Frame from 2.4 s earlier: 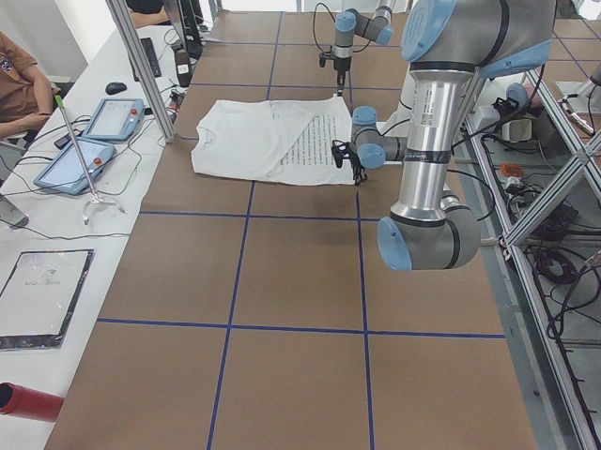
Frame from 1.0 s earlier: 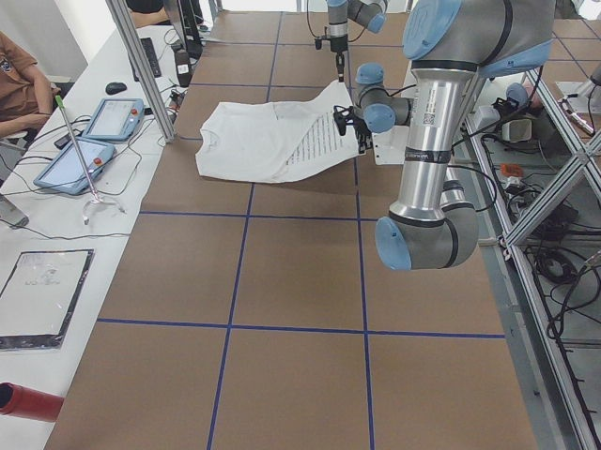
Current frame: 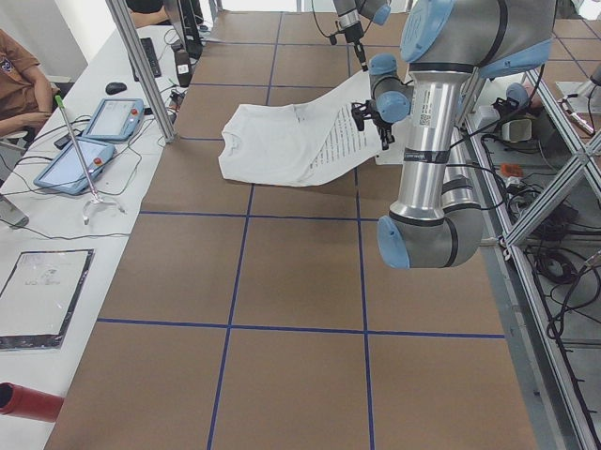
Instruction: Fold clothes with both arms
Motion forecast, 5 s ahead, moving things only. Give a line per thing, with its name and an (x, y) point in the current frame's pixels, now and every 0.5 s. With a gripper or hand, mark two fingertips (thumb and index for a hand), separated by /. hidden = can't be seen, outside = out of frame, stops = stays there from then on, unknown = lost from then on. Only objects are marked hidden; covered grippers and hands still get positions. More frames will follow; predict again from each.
white printed shirt: (300, 139) (298, 141) (297, 144) (289, 146) (282, 145) (278, 143) (274, 140) stops
operator's left hand: (41, 115)/(42, 122) outside outside outside outside outside outside (29, 66)/(37, 73) (27, 68)/(37, 74) (25, 65)/(31, 71) (22, 58)/(21, 65)
robot's left gripper: (385, 149)/(384, 149) (390, 146)/(390, 145) (367, 147)/(366, 147) (337, 146)/(337, 145) (302, 149)/(302, 149) (266, 155)/(266, 155) (247, 160)/(247, 159) (236, 169)/(235, 168) stops
robot's right gripper: (367, 72)/(366, 71) (371, 67)/(371, 67) (350, 68)/(350, 68) (327, 68)/(327, 68) (298, 69)/(298, 69) (274, 71)/(274, 71) (258, 77)/(258, 77) (252, 83)/(252, 83) (251, 85)/(251, 85) (251, 86)/(251, 86) (254, 89)/(254, 89)

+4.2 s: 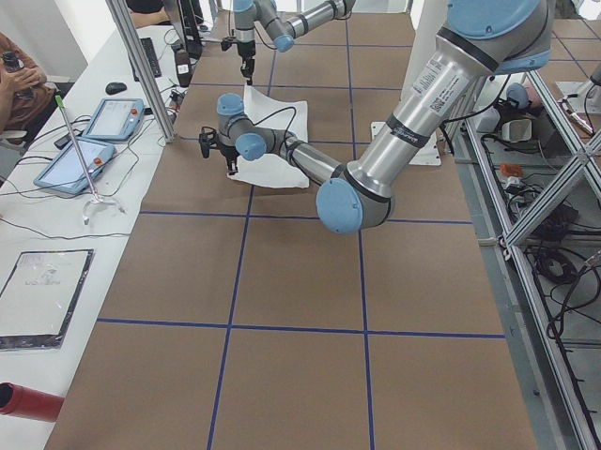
white printed shirt: (270, 142) (270, 142) (270, 143) (270, 144) (269, 146) (269, 148) (269, 148) (269, 148) (269, 148) (277, 140) (291, 125)
operator's left hand: (26, 68)/(37, 74) (24, 62)/(27, 68) (21, 55)/(17, 63) (19, 58)/(13, 65) (14, 52)/(8, 58) (8, 46)/(4, 52) (7, 40)/(2, 45) outside outside outside (5, 34)/(1, 38)
robot's left gripper: (232, 174)/(232, 174) (233, 173)/(233, 173) (233, 171)/(233, 170) (230, 178)/(229, 166) (231, 179)/(229, 159) (234, 173)/(231, 153) (235, 170)/(231, 151) (235, 171)/(232, 151) (235, 171)/(231, 152) (235, 169)/(231, 150) (241, 166)/(236, 147)
robot's right gripper: (251, 85)/(251, 85) (252, 88)/(253, 88) (254, 89)/(254, 89) (252, 93)/(254, 90) (259, 95)/(263, 87) (289, 100)/(292, 92) (299, 107)/(302, 98) (303, 110)/(306, 100) (305, 109)/(306, 106) (310, 101)/(310, 100) (325, 83)/(325, 82)

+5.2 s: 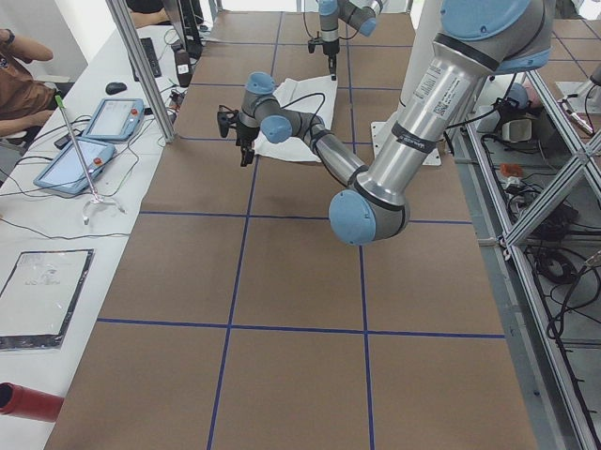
white printed shirt: (296, 120) (312, 117) (329, 115) (336, 114) (336, 114) (335, 114) (335, 114) (335, 114) (332, 116) (323, 119) (307, 128)
operator's left hand: (5, 34)/(1, 38) (17, 54)/(12, 60) (29, 74)/(22, 81) (33, 82)/(28, 90) (30, 82)/(29, 91) (28, 82)/(30, 91) outside outside outside outside (54, 97)/(56, 104)
robot's left gripper: (243, 166)/(239, 147) (248, 166)/(244, 147) (250, 166)/(246, 147) (275, 156)/(272, 138) (318, 151)/(312, 134) (332, 155)/(325, 139) (331, 158)/(325, 144) (329, 158)/(324, 146) (323, 152)/(323, 151) (305, 150)/(305, 149) (275, 159)/(275, 158)
robot's right gripper: (334, 80)/(334, 80) (371, 87)/(371, 87) (393, 91)/(393, 90) (367, 89)/(366, 83) (329, 73)/(331, 69) (323, 72)/(326, 68) stops

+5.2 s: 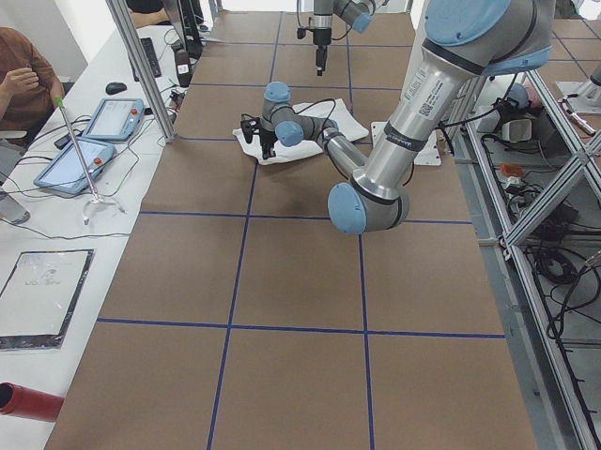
white printed shirt: (300, 131) (285, 136) (272, 138) (266, 140) stops
operator's left hand: (54, 97)/(56, 104) outside outside outside outside outside outside outside (41, 104)/(47, 111) stops
robot's left gripper: (265, 159)/(265, 158) (236, 153)/(236, 153) (214, 151)/(214, 150) (208, 149)/(208, 147) (202, 155)/(201, 139) (216, 167)/(216, 147) (240, 164)/(241, 143) (248, 167)/(248, 145) (249, 168)/(249, 146) (251, 167)/(251, 146) (254, 167)/(254, 146)
robot's right gripper: (320, 77)/(323, 72) (320, 77)/(323, 72) (319, 77)/(322, 72) (317, 77)/(320, 72) (317, 79)/(319, 73) (313, 90)/(313, 83) (309, 109)/(307, 98) (311, 125)/(306, 112) (312, 132)/(307, 118) (312, 132)/(307, 118) (309, 125)/(305, 111)

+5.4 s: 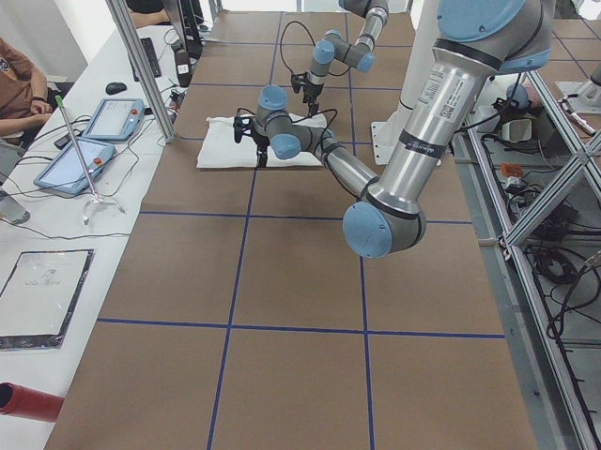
robot's left gripper: (259, 166)/(259, 145) (261, 166)/(260, 145) (261, 166)/(260, 145) (261, 166)/(261, 145) (261, 165)/(261, 145) (260, 162)/(260, 142) (261, 161)/(260, 140) (272, 160)/(270, 139) (306, 159)/(300, 140) (324, 164)/(316, 148) (325, 168)/(317, 153)
robot's right gripper: (310, 118)/(305, 104) (311, 107)/(306, 93) (301, 114)/(296, 100) (295, 126)/(289, 112) (296, 126)/(291, 112) (295, 119)/(290, 105) (295, 104)/(289, 91) (296, 100)/(291, 88) (303, 97)/(300, 87) stops

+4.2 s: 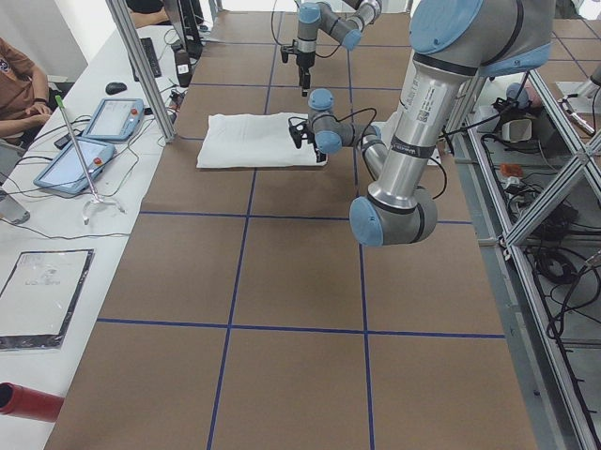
robot's left gripper: (317, 161)/(309, 144) (325, 166)/(317, 151) (325, 169)/(317, 155) (323, 166)/(319, 158) (320, 159)/(320, 158) (320, 155)/(319, 154) stops
robot's right gripper: (305, 97)/(302, 87) (306, 96)/(303, 86) (306, 96)/(303, 86) (306, 95)/(303, 86) (306, 96)/(304, 86) (315, 105)/(317, 95) (322, 115)/(331, 106) (318, 123)/(329, 114) (318, 128)/(329, 118) stops

